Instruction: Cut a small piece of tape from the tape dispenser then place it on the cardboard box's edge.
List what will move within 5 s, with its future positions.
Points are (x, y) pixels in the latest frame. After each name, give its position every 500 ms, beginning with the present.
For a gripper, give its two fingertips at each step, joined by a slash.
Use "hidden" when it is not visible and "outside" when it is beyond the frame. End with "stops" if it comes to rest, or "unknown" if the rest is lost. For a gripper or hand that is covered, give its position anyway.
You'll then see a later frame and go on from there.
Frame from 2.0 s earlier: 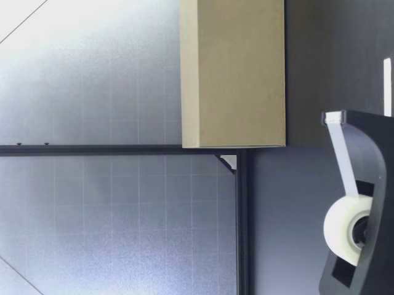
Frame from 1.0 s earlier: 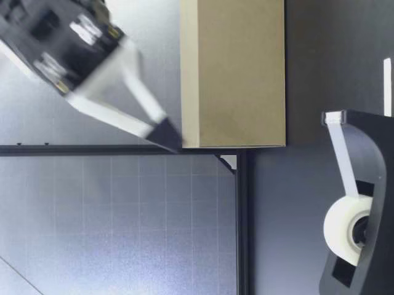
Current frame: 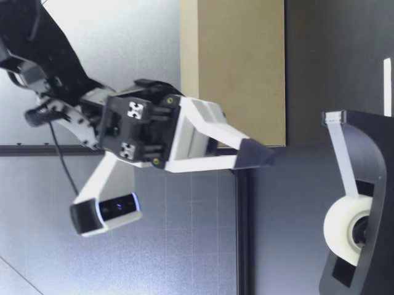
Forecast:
small piece of translucent tape: (340, 146) (340, 146) (340, 146) (341, 146) (328, 149) (328, 127) (332, 97) (335, 76) (274, 85) (161, 118) (126, 139)
right gripper: (274, 158)/(256, 155) (304, 155)/(286, 152) (334, 152)/(315, 149) (348, 151)/(347, 149) (335, 159)/(334, 156) (335, 138)/(334, 136) (340, 110)/(341, 108) (342, 88)/(342, 86) (277, 95)/(278, 93) (161, 128)/(163, 125) (124, 150)/(126, 147)
left gripper: outside outside outside outside outside outside outside outside outside (117, 257)/(124, 256) (118, 209)/(127, 206)

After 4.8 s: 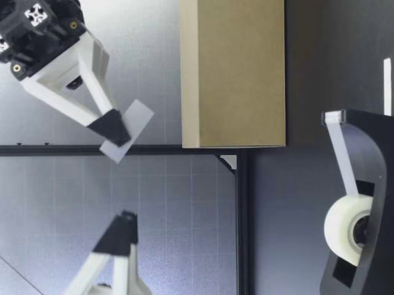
small piece of translucent tape: (127, 132) (124, 150) (122, 162) (122, 164) (122, 167) (124, 167) (127, 166) (137, 163) (158, 155) (180, 148) (191, 144)
right gripper: (125, 142)/(127, 140) (122, 161)/(124, 159) (121, 174)/(122, 172) (121, 177)/(122, 175) (121, 181)/(122, 178) (114, 165)/(117, 162) (106, 145)/(110, 142) (109, 132)/(114, 129) (129, 130)/(134, 128) (150, 129)/(153, 127) (168, 131)/(172, 130)
left gripper: (122, 216)/(130, 212) (111, 199)/(122, 197) (106, 189)/(117, 187) (109, 188)/(118, 187) (113, 187)/(118, 187) (117, 184)/(121, 184) (121, 180)/(125, 181) (133, 174)/(136, 174) (155, 163)/(158, 164) (177, 153)/(180, 154) (188, 150)/(192, 151)

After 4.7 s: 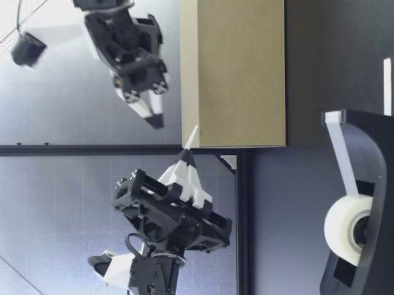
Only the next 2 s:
small piece of translucent tape: (188, 144) (193, 144) (197, 143) stops
right gripper: (158, 128)/(161, 127) (175, 133)/(179, 132) (193, 139)/(196, 137) (194, 152)/(196, 150) (193, 153)/(196, 151)
left gripper: (185, 149)/(188, 150) (191, 151)/(194, 151) (196, 152)/(199, 152) (197, 153)/(200, 153) (192, 156)/(203, 158)

